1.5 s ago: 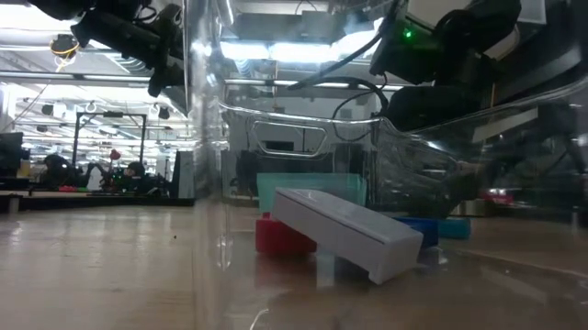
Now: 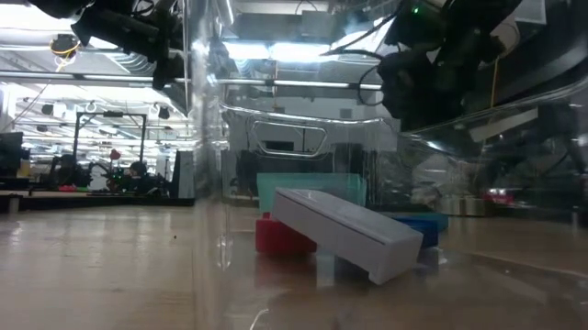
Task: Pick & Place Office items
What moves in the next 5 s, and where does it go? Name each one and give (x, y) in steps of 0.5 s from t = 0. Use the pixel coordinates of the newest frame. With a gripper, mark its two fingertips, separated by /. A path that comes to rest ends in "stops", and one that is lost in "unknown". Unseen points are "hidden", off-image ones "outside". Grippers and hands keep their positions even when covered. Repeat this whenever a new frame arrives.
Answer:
teal plastic case: (419, 223) (419, 223) (419, 223) (419, 223) (419, 223) (419, 223) (419, 223) (419, 223) (419, 223) (393, 172) (373, 118)
robot's left gripper: (209, 72)/(213, 56) (209, 74)/(213, 58) (207, 77)/(213, 62) (206, 78)/(213, 63) (211, 66)/(213, 49) (214, 59)/(214, 41) stops
robot's right gripper: (402, 165)/(408, 171) (452, 173)/(438, 181) (409, 149)/(408, 151) (362, 149)/(391, 162) (317, 148)/(359, 166) (323, 151)/(356, 165) (389, 193)/(454, 197) (407, 214)/(465, 217) (410, 232)/(461, 238) (412, 230)/(439, 234) (334, 102)/(347, 116)

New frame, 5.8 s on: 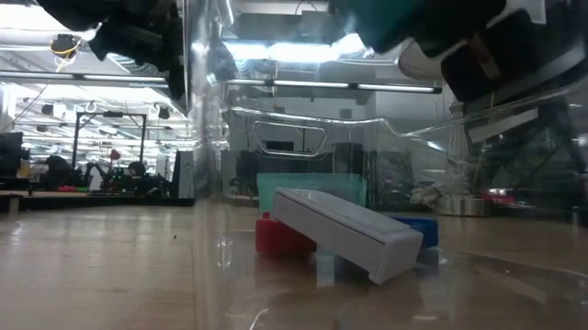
teal plastic case: (379, 13) (501, 235) (524, 280) stops
translucent green box: (311, 195) (311, 195) (311, 195) (311, 195) (313, 195) (328, 195) (368, 196) (390, 197) stops
white plastic case: (347, 234) (332, 231) stops
robot's left gripper: (219, 75)/(218, 57) (227, 89)/(229, 74) (226, 117)/(234, 101) (240, 129)/(242, 120) (223, 179)/(225, 179) (259, 195)/(259, 195) (324, 186)/(324, 186) (300, 159)/(300, 157) (306, 159)/(300, 152) (322, 197)/(320, 195) (310, 224)/(304, 225)
robot's right gripper: outside/(385, 20) outside/(423, 88) (391, 54)/(420, 114) (415, 78)/(429, 127) (358, 59)/(380, 99) (318, 2)/(332, 30) (317, 2)/(326, 20) (321, 22)/(330, 36) outside/(318, 8) outside outside

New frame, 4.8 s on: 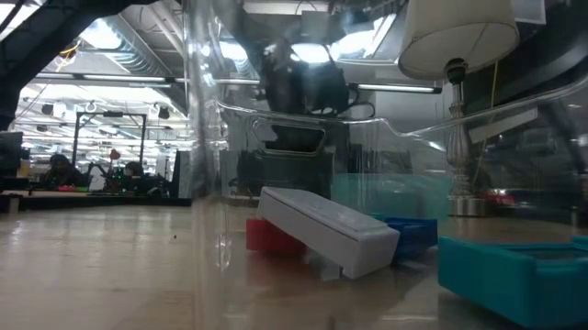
teal plastic case: (524, 280) (524, 280) (524, 280) (524, 280) (524, 280) (524, 280) (524, 280) (534, 283) (542, 284) stops
red plastic case: hidden hidden (310, 123) hidden hidden hidden (411, 59) (413, 223) (411, 269) stops
white plastic case: (329, 230) (329, 230) (329, 230) (329, 230) (329, 230) (329, 230) (329, 230) (321, 230) (314, 230) stops
robot's left gripper: (322, 211)/(318, 210) (302, 229)/(302, 229) (321, 146)/(324, 134) outside outside (470, 8)/outside (446, 21)/outside (440, 6)/outside outside outside outside

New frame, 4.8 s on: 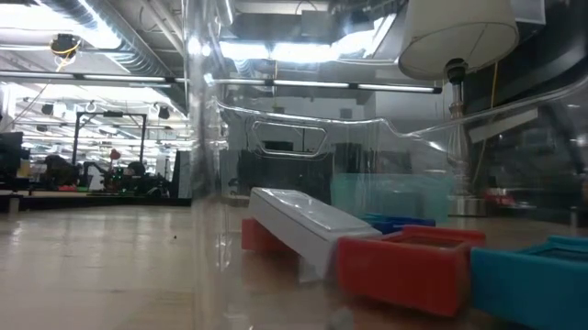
robot's left gripper: outside outside (149, 43)/outside (141, 103)/(119, 62) (132, 99)/(98, 56) (128, 98)/(91, 53) (148, 77)/(123, 33) (159, 83)/(145, 45) (163, 89)/(155, 54) stops
robot's right gripper: outside outside outside (566, 77)/(544, 88) outside/(569, 82) outside/(569, 82) (578, 42)/(552, 57) (482, 58)/(473, 69) (463, 72)/(459, 81) stops

